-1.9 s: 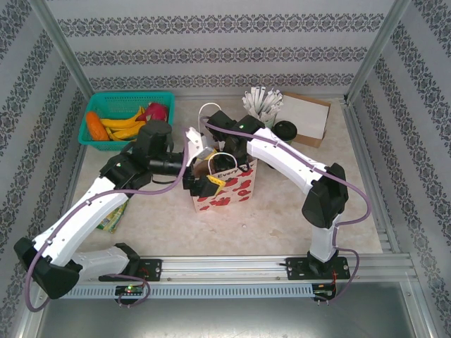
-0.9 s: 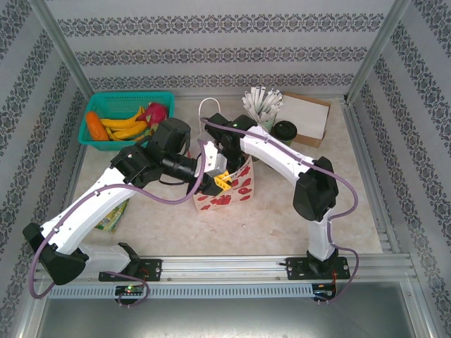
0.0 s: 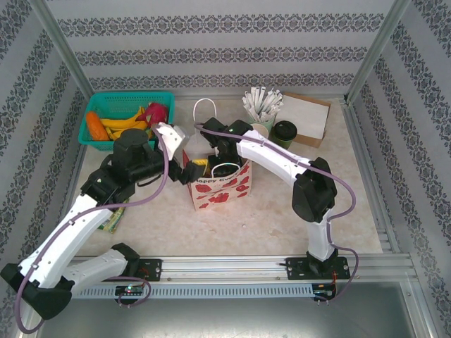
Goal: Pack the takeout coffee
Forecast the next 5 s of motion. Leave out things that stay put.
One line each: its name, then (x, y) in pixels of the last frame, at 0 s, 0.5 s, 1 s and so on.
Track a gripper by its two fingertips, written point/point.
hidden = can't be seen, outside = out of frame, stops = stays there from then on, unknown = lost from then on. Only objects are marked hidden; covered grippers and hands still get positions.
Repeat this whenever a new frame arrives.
robot's left gripper: (187, 139)/(206, 161) (171, 147)/(196, 151) (182, 154)/(197, 155) (185, 154)/(191, 154) (185, 154)/(191, 154) (186, 154)/(190, 154) (187, 153)/(190, 154) (186, 152)/(187, 152) stops
robot's right gripper: (219, 177)/(225, 176) (219, 175)/(225, 174) (219, 176)/(227, 174) (218, 177)/(229, 174) (210, 178)/(230, 171) (214, 173)/(226, 167) (220, 181)/(224, 178) (222, 187)/(227, 184) (220, 184)/(226, 179) (221, 188)/(230, 182) (218, 186)/(227, 179)

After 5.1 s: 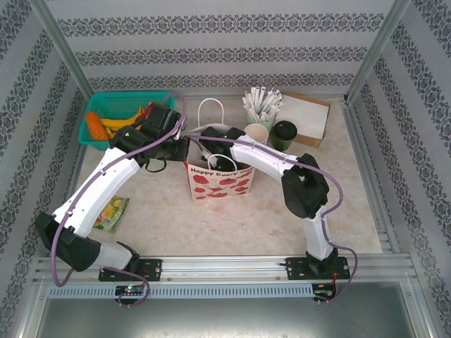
robot's left gripper: (184, 150)/(184, 151) (183, 150)/(184, 150) (183, 150)/(184, 150) (184, 150)/(184, 150) (184, 149)/(185, 149) (185, 146)/(185, 146) (184, 145)/(185, 145) (185, 143)/(185, 143) (185, 140)/(185, 140) (188, 140)/(189, 140) (164, 131)/(187, 131)
robot's right gripper: (217, 186)/(228, 179) (213, 175)/(226, 166) (216, 155)/(232, 146) (226, 143)/(247, 131) (245, 136)/(268, 123) (240, 136)/(256, 119) (231, 134)/(241, 117) (229, 138)/(233, 129) (230, 139)/(232, 135) (233, 144)/(233, 143) (232, 146)/(233, 146)

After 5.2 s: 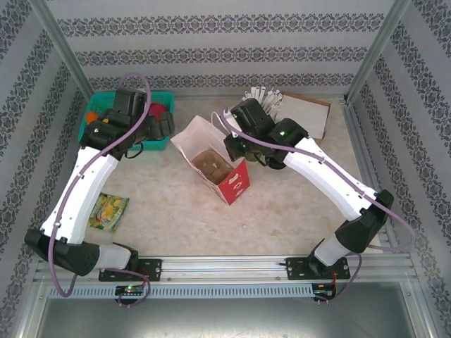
red and white paper bag: (212, 158) (213, 156) (213, 153) (212, 148) (213, 145) (214, 145) (214, 144) (218, 144) stops
green coffee cup with black lid: hidden hidden (284, 135) (284, 135) (284, 135) (284, 135) (284, 135) (284, 135) (285, 135) (287, 136) (294, 144)
brown pulp cup carrier: (214, 169) (214, 166) (213, 164) (212, 158) (212, 155) (214, 156) (214, 156) (217, 156) stops
robot's left gripper: (138, 126)/(167, 122) (126, 137)/(155, 129) (137, 147)/(164, 138) (148, 150)/(173, 140) (153, 153)/(177, 143) (161, 155)/(185, 145) (161, 185)/(185, 175) (175, 189)/(198, 179) (176, 186)/(200, 177) (177, 185)/(201, 176) (174, 181)/(197, 172)
robot's right gripper: (229, 144)/(230, 144) (226, 145)/(227, 145) (230, 142)/(230, 142) (231, 139)/(232, 139) (230, 137)/(232, 137) (238, 129)/(266, 126) (288, 125)/(314, 129) (280, 130)/(303, 131) (278, 129)/(300, 132) (279, 127)/(299, 131) (287, 132)/(305, 137)

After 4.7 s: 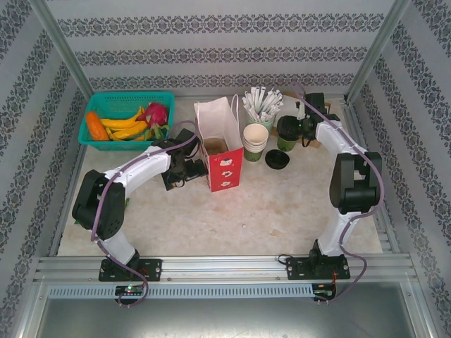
green coffee cup with black lid: (288, 137) (298, 149) (300, 171) (278, 178) (268, 181) stops
robot's left gripper: (177, 185)/(200, 176) (170, 175)/(194, 166) (157, 165)/(181, 154) (149, 154)/(173, 141) (155, 157)/(178, 144) (154, 157)/(177, 144) (152, 156)/(175, 143) (151, 158)/(175, 145) stops
robot's right gripper: (282, 128)/(300, 132) (291, 140)/(310, 145) (294, 160)/(313, 167) (270, 172)/(287, 174) (258, 175)/(277, 173) (261, 176)/(285, 175) (263, 167)/(289, 169) (260, 176)/(286, 177) (260, 179)/(286, 178) stops

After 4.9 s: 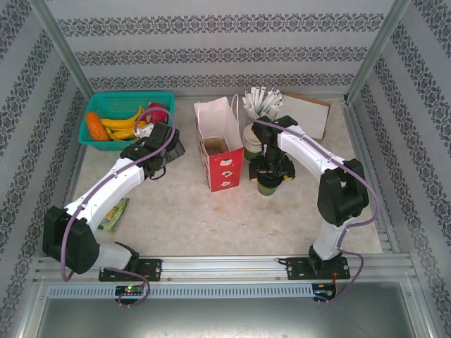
green coffee cup with black lid: (268, 181) (268, 181) (268, 181) (270, 180) (271, 179) (274, 178) (277, 176) (280, 175) (280, 174) (278, 171) (274, 164)
robot's left gripper: (150, 159)/(174, 147) (150, 159)/(174, 147) (151, 159)/(175, 147) (151, 160)/(175, 148) (151, 160)/(175, 148) (144, 157)/(168, 145) (151, 120)/(177, 115) (176, 93)/(198, 102) (191, 84)/(206, 97) (202, 98)/(209, 105) (195, 116)/(202, 120)
robot's right gripper: (258, 180)/(283, 180) (257, 179)/(283, 179) (257, 181)/(282, 180) (258, 181)/(282, 180) (259, 181)/(282, 180) (264, 180)/(287, 179) (269, 176)/(293, 175) (270, 174)/(294, 173) (270, 175)/(294, 173) (269, 175)/(293, 173) (268, 171)/(292, 169)

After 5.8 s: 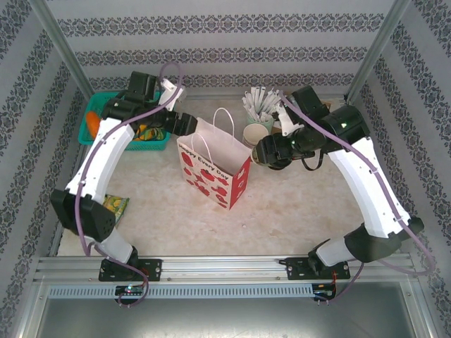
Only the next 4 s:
green coffee cup with black lid: (268, 153) (227, 132) (223, 139) (218, 148) (217, 150) (217, 151) (217, 154) (217, 156) (214, 159)
robot's left gripper: (179, 118)/(195, 126) (187, 123)/(198, 129) (189, 127)/(194, 131) (191, 129)/(192, 130) (194, 132)/(194, 132) (193, 132)/(193, 132) (187, 130)/(194, 136) (188, 130)/(193, 135) (193, 133)/(193, 134)
robot's right gripper: (263, 156)/(288, 152) (226, 138)/(249, 130) (217, 147)/(239, 137) (211, 155)/(233, 144) (210, 158)/(231, 147) (211, 159)/(232, 147) (211, 162)/(232, 149) (213, 161)/(233, 148) (208, 167)/(227, 153)

